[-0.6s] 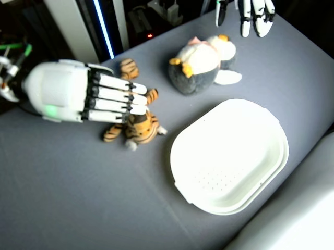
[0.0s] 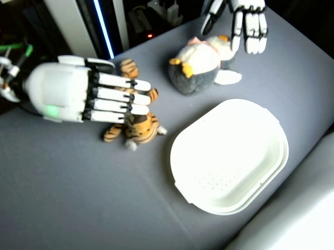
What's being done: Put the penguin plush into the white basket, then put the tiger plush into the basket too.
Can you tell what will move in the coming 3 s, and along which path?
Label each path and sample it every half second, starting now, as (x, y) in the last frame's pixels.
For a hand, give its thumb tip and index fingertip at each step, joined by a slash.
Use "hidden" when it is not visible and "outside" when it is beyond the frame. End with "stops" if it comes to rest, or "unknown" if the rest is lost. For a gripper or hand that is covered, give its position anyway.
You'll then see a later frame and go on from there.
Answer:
grey and white penguin plush: (204, 64) (225, 57) (246, 59) (263, 98) (266, 108) stops
orange striped tiger plush: (133, 108) (133, 108) (133, 108) (133, 108) (133, 108) (135, 109) (145, 115)
left robot hand: (114, 67)/(150, 86) (114, 68)/(149, 87) (114, 69)/(149, 89) (117, 70)/(150, 83) (120, 63)/(150, 58) (122, 77)/(149, 75) (139, 86)/(158, 81)
right robot hand: (204, 34)/(234, 51) (230, 28)/(254, 44) (253, 33)/(273, 50) (259, 71)/(288, 93) (243, 69)/(282, 87) (229, 40)/(268, 40) (225, 36)/(266, 31)

